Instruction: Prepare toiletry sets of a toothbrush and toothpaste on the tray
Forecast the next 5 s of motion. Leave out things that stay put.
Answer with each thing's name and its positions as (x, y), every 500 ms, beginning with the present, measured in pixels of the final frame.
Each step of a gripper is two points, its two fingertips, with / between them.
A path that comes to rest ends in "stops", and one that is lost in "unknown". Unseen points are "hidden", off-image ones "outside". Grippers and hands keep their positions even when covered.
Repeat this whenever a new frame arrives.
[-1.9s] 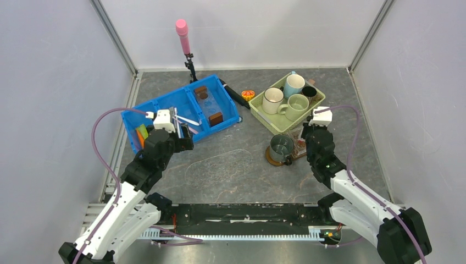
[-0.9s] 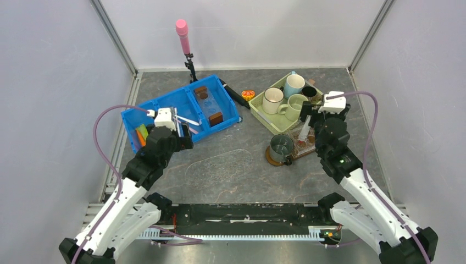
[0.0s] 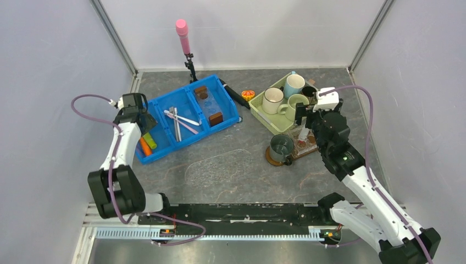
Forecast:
lime green toothpaste tube: (146, 136) (148, 137) (150, 137) (151, 134) hidden (154, 110) (195, 111) (230, 117) (245, 124) (249, 125) (258, 122)
robot's left gripper: (141, 134)/(151, 126) (146, 143)/(156, 134) (151, 149)/(160, 141) (154, 145)/(159, 141) (148, 134)/(152, 129) (161, 127)/(167, 124) (191, 125)/(197, 126) (224, 135)/(229, 139) (234, 139)/(239, 144) (238, 137)/(243, 141) (232, 131)/(248, 144)
robot's right gripper: (298, 106)/(322, 103) (312, 106)/(339, 106) (316, 107)/(342, 109) (316, 107)/(343, 108) (317, 106)/(344, 107) (303, 95)/(329, 91) (274, 98)/(296, 89) (257, 104)/(274, 97) (252, 108)/(265, 104) (252, 108)/(257, 107) (257, 105)/(257, 105)

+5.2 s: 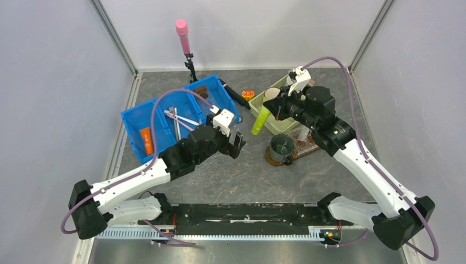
lime green toothpaste tube: (261, 120) (295, 113) (298, 126) (298, 129) stops
robot's left gripper: (226, 129)/(244, 141) (186, 126)/(207, 125) (176, 130)/(197, 126) (177, 131)/(197, 127) (178, 131)/(198, 127) (178, 131)/(198, 127) (178, 131)/(197, 127) (177, 132)/(197, 128) (177, 125)/(194, 119) (179, 127)/(188, 120) (181, 129)/(186, 125)
robot's right gripper: (266, 102)/(266, 102) (301, 97)/(301, 97) (303, 110)/(303, 110) (303, 115)/(303, 115) (301, 122)/(301, 122) (298, 123)/(302, 123) (294, 122)/(307, 121) (296, 97)/(321, 95) (299, 101)/(325, 98) (307, 104)/(334, 100) (310, 105)/(337, 101)

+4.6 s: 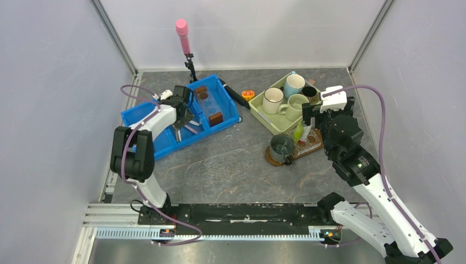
pink toothbrush: (183, 124) (182, 124) (181, 122) (182, 115) (191, 107) (217, 125) (230, 135) (236, 134) (241, 130) (246, 126) (249, 127)
robot's left gripper: (180, 127)/(188, 121) (181, 130)/(186, 126) (184, 126)/(185, 125) (180, 111)/(181, 110) (192, 108)/(194, 107) (221, 129)/(223, 130) (231, 137)/(232, 138) (237, 135)/(238, 136) (244, 133)/(246, 134) (247, 128)/(248, 129) (251, 129)/(252, 130)
robot's right gripper: (308, 104)/(335, 100) (310, 105)/(337, 101) (310, 106)/(337, 101) (307, 106)/(333, 101) (290, 98)/(315, 90) (260, 110)/(279, 98) (247, 113)/(263, 103) (247, 112)/(263, 107) (249, 113)/(264, 107) (249, 115)/(258, 109) (249, 111)/(253, 109)

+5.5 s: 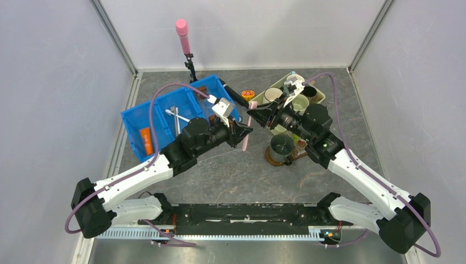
pink toothbrush: (249, 125) (250, 124) (254, 123) (274, 124) (309, 128) (323, 130) (326, 130) (325, 130) (322, 131) (318, 132) (315, 133)
robot's left gripper: (251, 127)/(252, 128) (251, 124)/(252, 125) (253, 126)/(255, 127) (231, 114)/(248, 123) (199, 116)/(218, 118) (193, 120)/(212, 120) (192, 121)/(211, 121) (191, 121)/(210, 121) (188, 123)/(208, 123) (186, 124)/(205, 124) (184, 126)/(203, 125)
robot's right gripper: (248, 111)/(252, 108) (247, 114)/(253, 110) (249, 112)/(249, 112) (272, 107)/(272, 107) (315, 114)/(315, 114) (331, 120)/(331, 120) (331, 121)/(331, 121) (331, 120)/(331, 120) (328, 122)/(328, 122) (322, 122)/(323, 122) (319, 122)/(322, 123)

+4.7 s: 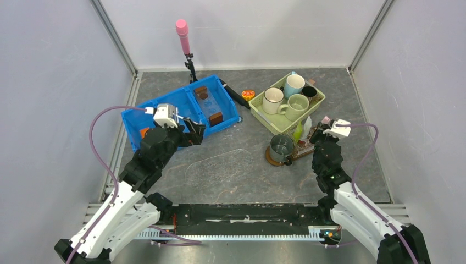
pink toothbrush: (316, 133) (315, 133) (308, 145) (305, 150) (305, 150) (305, 150) (305, 150) (305, 150) (304, 150) (305, 148) (308, 144)
robot's left gripper: (185, 126)/(204, 125) (184, 126)/(203, 125) (183, 127)/(202, 126) (182, 127)/(201, 126) (184, 131)/(203, 131) (187, 134)/(205, 135) stops
robot's right gripper: (320, 122)/(322, 122) (319, 122)/(321, 123) (320, 123)/(320, 123) (318, 116)/(324, 118) (321, 112)/(336, 115) (329, 130)/(341, 133) (312, 135)/(322, 136) (310, 131)/(319, 131) (309, 130)/(316, 130) stops

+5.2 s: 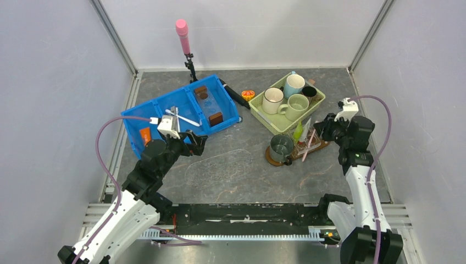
pink toothbrush: (309, 142) (314, 134) stops
robot's right gripper: (315, 124)/(319, 124) (322, 117)/(326, 117) (322, 122)/(327, 122) (325, 120)/(330, 120) (326, 122)/(330, 122) stops

